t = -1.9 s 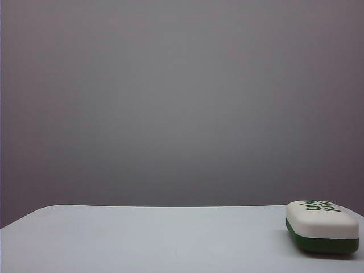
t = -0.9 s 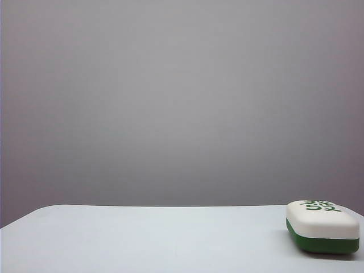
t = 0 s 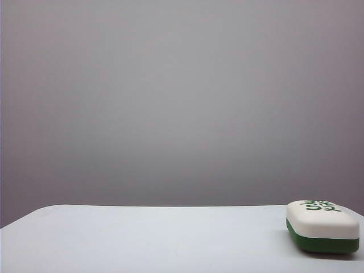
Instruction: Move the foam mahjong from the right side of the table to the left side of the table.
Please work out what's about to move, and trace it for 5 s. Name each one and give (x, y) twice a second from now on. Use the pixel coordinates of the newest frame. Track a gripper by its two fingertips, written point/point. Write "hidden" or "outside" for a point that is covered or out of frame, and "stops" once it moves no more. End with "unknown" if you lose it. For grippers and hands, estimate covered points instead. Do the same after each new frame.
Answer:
white and green foam mahjong tile: (322, 227) (322, 227) (322, 227) (315, 229) (296, 235) (255, 239) (210, 239) (163, 244) (90, 248) (42, 252) (43, 254)
robot's left gripper: outside (48, 24)/(48, 24) (93, 71)/(93, 71) (119, 71)/(119, 71) (110, 87)/(110, 87) (92, 83)/(92, 83) (50, 66)/(50, 66) (14, 42)/(14, 42) outside outside outside
robot's right gripper: outside outside (356, 171)/(356, 171) (346, 210)/(346, 210) (313, 224)/(313, 224) (297, 238)/(297, 238) (237, 227)/(237, 227) (201, 245)/(201, 245) (117, 256)/(117, 256) (79, 251)/(79, 251) (103, 268)/(103, 268)

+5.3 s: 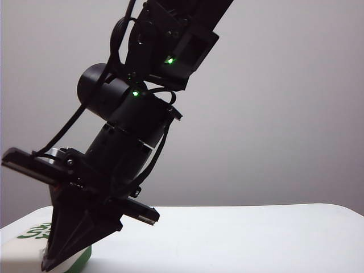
white and green foam mahjong tile: (43, 254) (42, 249) (42, 241) (44, 236) stops
robot's right gripper: (44, 268)/(44, 268) (44, 256)/(44, 256) (39, 241)/(39, 241) (50, 232)/(50, 232) (113, 164)/(113, 164) (228, 67)/(228, 67) (325, 19)/(325, 19) outside outside outside outside

